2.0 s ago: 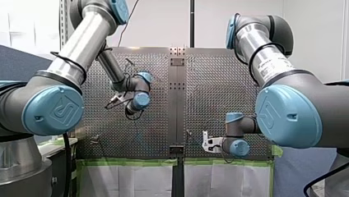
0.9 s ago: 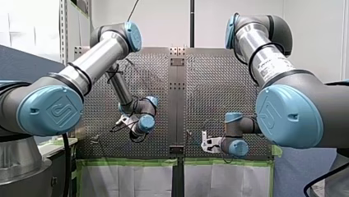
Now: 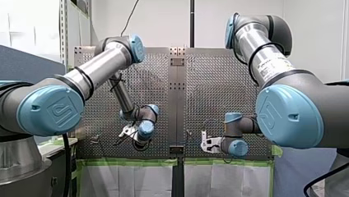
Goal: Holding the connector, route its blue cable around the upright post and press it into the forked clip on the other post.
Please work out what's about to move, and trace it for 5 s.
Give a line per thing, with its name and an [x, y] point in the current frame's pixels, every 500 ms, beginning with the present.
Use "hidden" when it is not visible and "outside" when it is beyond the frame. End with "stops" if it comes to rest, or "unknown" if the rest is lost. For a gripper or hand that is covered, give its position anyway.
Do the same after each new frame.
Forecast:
robot's left gripper: [141, 146] [147, 139] [149, 144] [146, 144] [140, 142] [137, 139] [136, 137] [136, 139] [136, 142] [142, 142] [145, 146]

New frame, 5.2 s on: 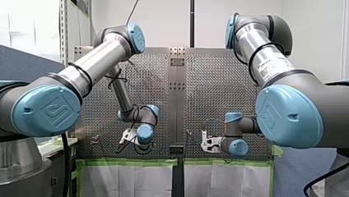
robot's left gripper: [145, 147] [152, 155] [158, 154] [165, 155] [173, 149] [181, 145] [179, 144] [178, 142] [174, 140] [169, 138] [168, 137]

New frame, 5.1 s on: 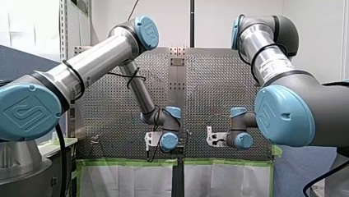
robot's left gripper: [169, 137] [176, 137] [177, 137] [177, 136] [177, 136] [179, 140] [178, 136] [177, 136] [178, 140] [186, 136] [189, 141]
robot's right gripper: [214, 138] [217, 136] [220, 135] [220, 135] [220, 135] [222, 135] [223, 132] stops

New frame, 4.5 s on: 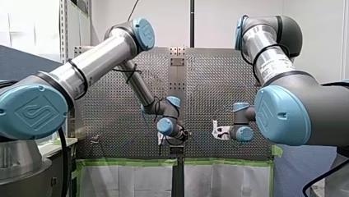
robot's left gripper: [186, 136] [189, 141] [189, 139] [188, 139] [187, 138] [185, 138] [185, 138] [189, 132] [186, 121] [182, 113] [180, 104]

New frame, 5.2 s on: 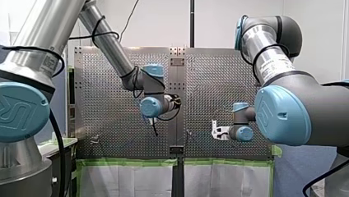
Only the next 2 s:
robot's left gripper: [178, 101] [172, 92] [165, 104] [157, 119] [145, 131]

